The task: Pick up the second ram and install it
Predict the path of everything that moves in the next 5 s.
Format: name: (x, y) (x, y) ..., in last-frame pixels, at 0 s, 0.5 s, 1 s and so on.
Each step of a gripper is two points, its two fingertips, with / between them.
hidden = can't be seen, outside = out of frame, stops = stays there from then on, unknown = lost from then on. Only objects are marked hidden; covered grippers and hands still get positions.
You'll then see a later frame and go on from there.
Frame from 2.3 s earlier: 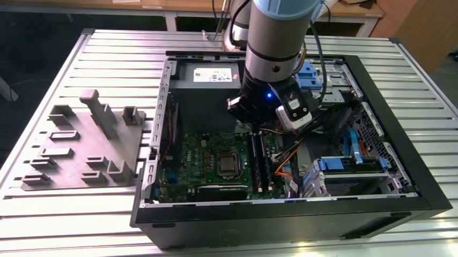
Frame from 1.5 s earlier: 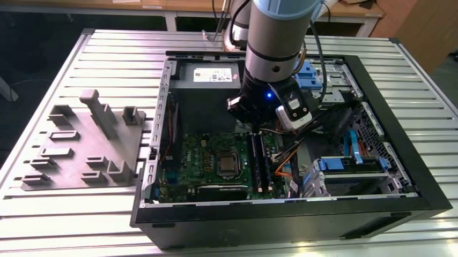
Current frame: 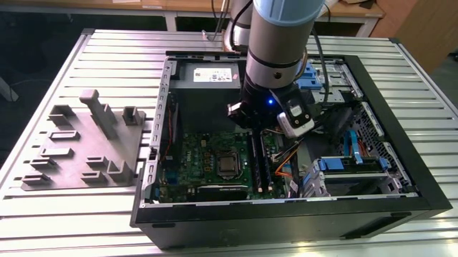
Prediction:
gripper: (256, 134)/(256, 134) (257, 141)/(256, 141) (257, 147)/(257, 147) (258, 153)/(258, 153) (259, 159)/(259, 159) (260, 165)/(260, 165) (260, 165)/(260, 165) (260, 166)/(260, 166) stops

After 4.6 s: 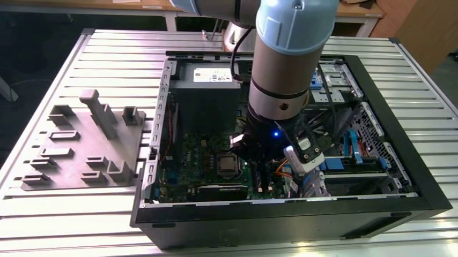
gripper: (259, 168)/(259, 168) (259, 169)/(259, 169) (259, 169)/(259, 169) (259, 170)/(259, 170) (258, 171)/(258, 171) (258, 171)/(258, 171) (258, 171)/(258, 171) (260, 167)/(259, 167) (260, 165)/(260, 165) (260, 164)/(260, 164) (259, 157)/(259, 157)

